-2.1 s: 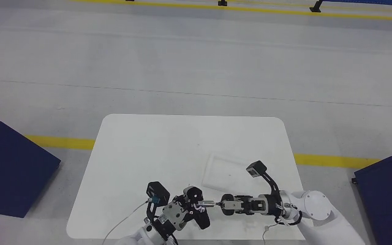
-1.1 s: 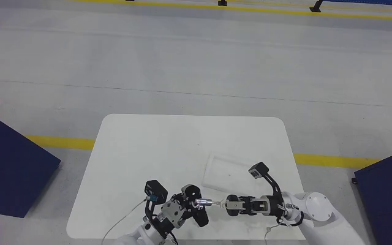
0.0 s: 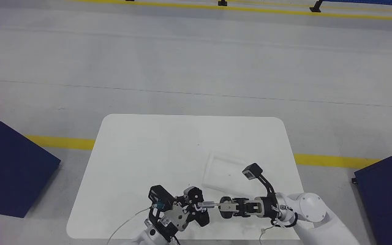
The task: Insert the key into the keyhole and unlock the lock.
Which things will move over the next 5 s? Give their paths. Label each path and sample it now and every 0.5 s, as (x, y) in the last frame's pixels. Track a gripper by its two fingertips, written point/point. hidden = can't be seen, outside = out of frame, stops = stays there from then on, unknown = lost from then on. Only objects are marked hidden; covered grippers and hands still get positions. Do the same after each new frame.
robot's right gripper: (218, 207)/(218, 207) (218, 209)/(217, 209) (227, 208)/(223, 206) (228, 208)/(228, 208) (225, 208)/(225, 208) (223, 208)/(223, 208) (221, 207)/(221, 207) (218, 206)/(218, 206) (220, 205)/(220, 206) (219, 204)/(218, 204) (219, 200)/(219, 200)

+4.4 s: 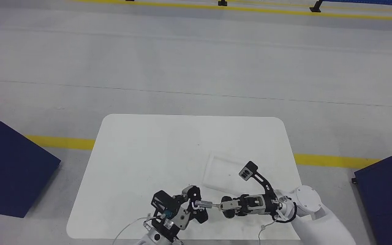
robot's left gripper: (198, 185)/(199, 186) (197, 185)/(198, 186) (194, 183)/(195, 184) (194, 184)/(195, 185) (192, 183)/(193, 183) (190, 181)/(191, 182) (189, 181)/(190, 182) stops
robot's right gripper: (220, 206)/(220, 206) (219, 199)/(219, 199) (219, 202)/(219, 202) (219, 202)/(218, 202) (217, 201)/(217, 202) (216, 201)/(216, 202) (217, 200)/(217, 201) (218, 201)/(218, 201) (219, 201)/(219, 201) (218, 202)/(218, 203) (219, 197)/(219, 198)

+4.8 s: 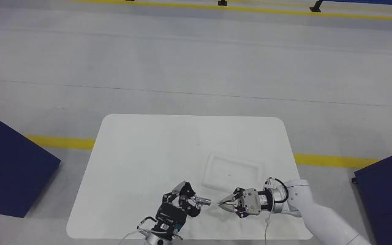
black chain lock with silver cylinder: (193, 202) (192, 201) (191, 200) (192, 201) (193, 204) (194, 207) (191, 203) (188, 200) (163, 165) (159, 161) (159, 166)
small metal key: (217, 203) (216, 201) (216, 199) (215, 198) (213, 198) (212, 198) (207, 191) (203, 184) (192, 149) (182, 151) (175, 165)
robot's left gripper: (186, 179)/(188, 180) (186, 179)/(187, 180) (185, 178)/(186, 179) (181, 176)/(183, 177) (183, 177)/(184, 177) (183, 175)/(184, 176) (182, 174)/(183, 175) (177, 170)/(178, 170) (151, 123)/(152, 123) (154, 129)/(155, 130) (155, 155)/(155, 155)
robot's right gripper: (218, 202)/(218, 202) (218, 196)/(218, 196) (218, 192)/(218, 193) (221, 194)/(221, 194) (220, 193)/(220, 194) (224, 172)/(225, 217) (236, 152)/(228, 192) (254, 155)/(241, 176) stops

